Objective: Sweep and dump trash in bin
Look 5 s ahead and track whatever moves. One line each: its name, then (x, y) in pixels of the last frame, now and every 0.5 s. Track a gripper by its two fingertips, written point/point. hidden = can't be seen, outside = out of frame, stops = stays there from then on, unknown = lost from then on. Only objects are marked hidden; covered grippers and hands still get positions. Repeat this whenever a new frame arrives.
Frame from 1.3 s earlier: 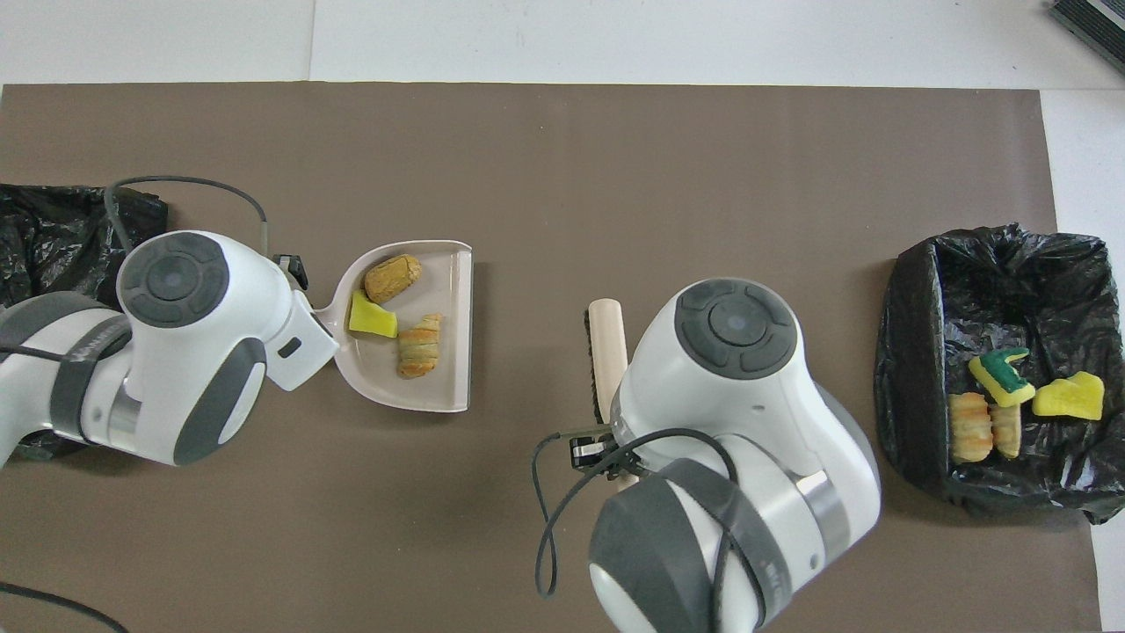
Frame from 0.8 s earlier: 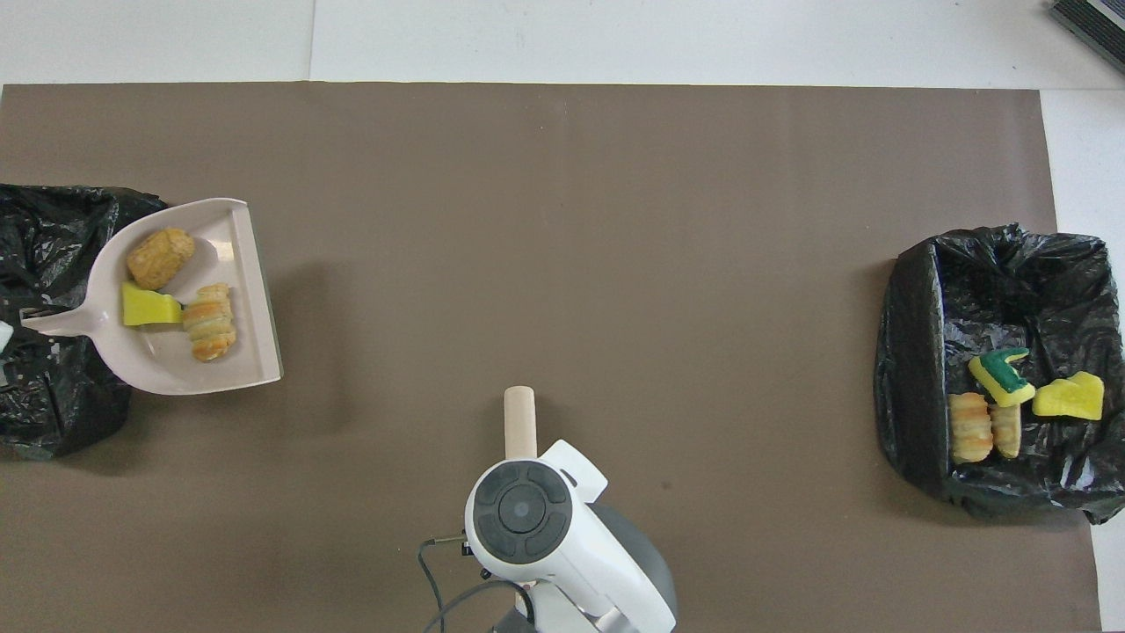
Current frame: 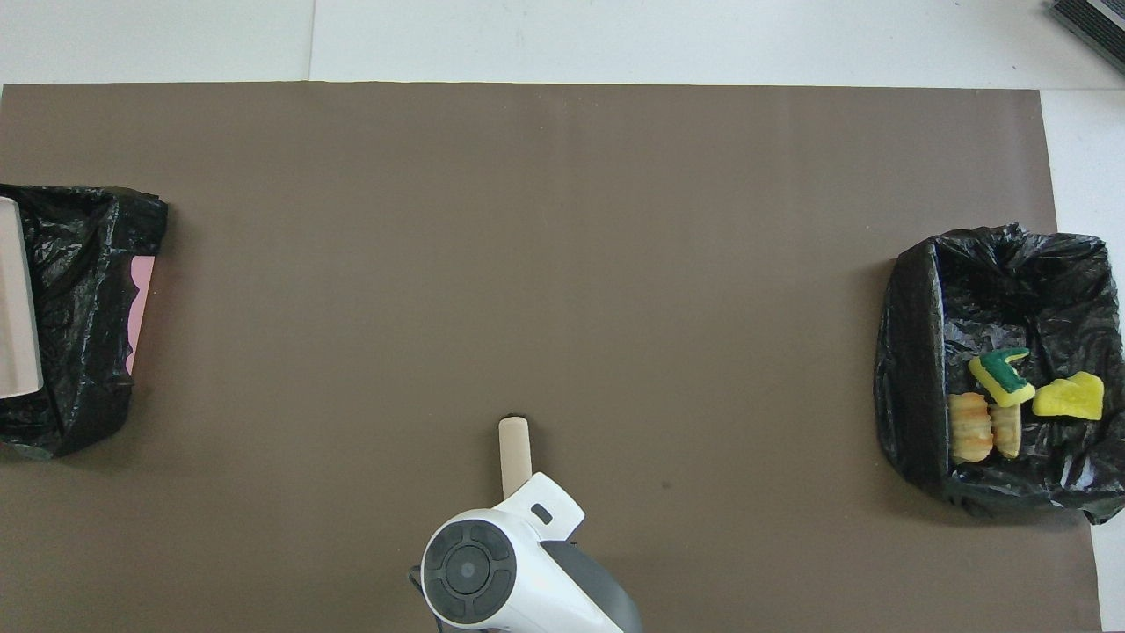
beige dustpan: hidden hidden hidden hidden hidden hidden hidden (47, 284) (187, 274) (364, 268) (458, 267)
robot's left gripper: outside outside outside outside outside outside outside outside (181, 346)/(160, 329) (390, 336)/(368, 328) (497, 320)/(475, 317)
robot's right gripper: (566, 536)/(495, 537) (651, 461)/(569, 469) (802, 372)/(717, 387) (944, 318)/(856, 334) (993, 312)/(902, 323) (1054, 313)/(962, 315) (1086, 308)/(994, 305) (1081, 302)/(988, 296) (1085, 279)/(992, 272) stops

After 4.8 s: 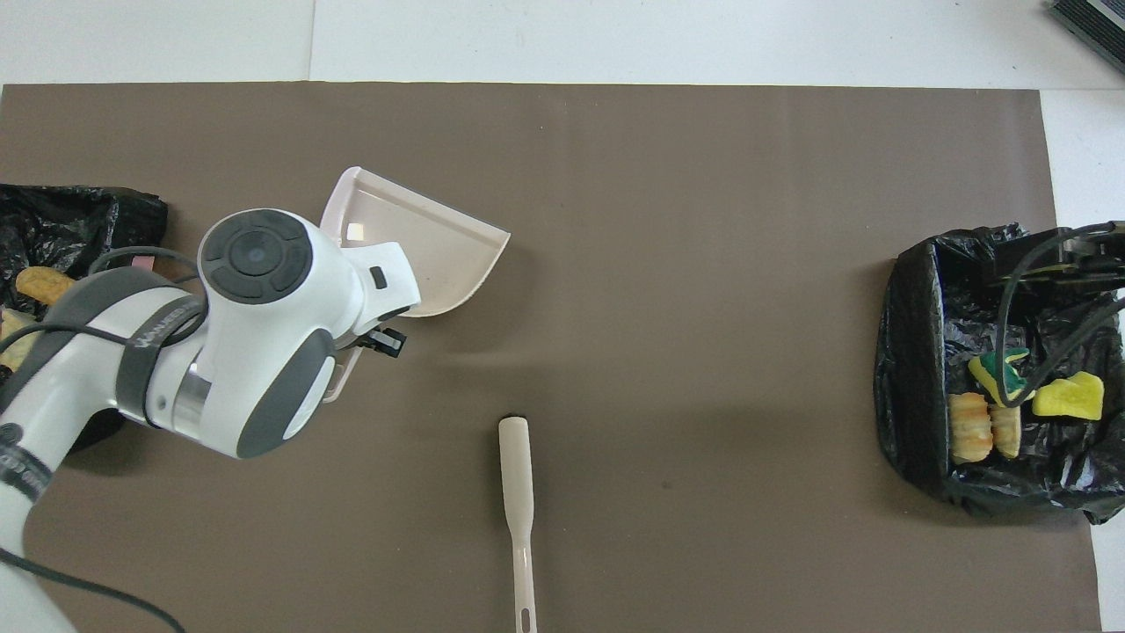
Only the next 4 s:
beige dustpan: (415, 267) (517, 267) (536, 266) stops
robot's left gripper: (464, 326)/(442, 321) (527, 317)/(506, 315) (537, 312)/(504, 309) (509, 282)/(441, 278) (367, 291)/(283, 283) (243, 304)/(146, 293) (145, 298)/(39, 283) (146, 302)/(39, 287) (137, 304)/(30, 291)

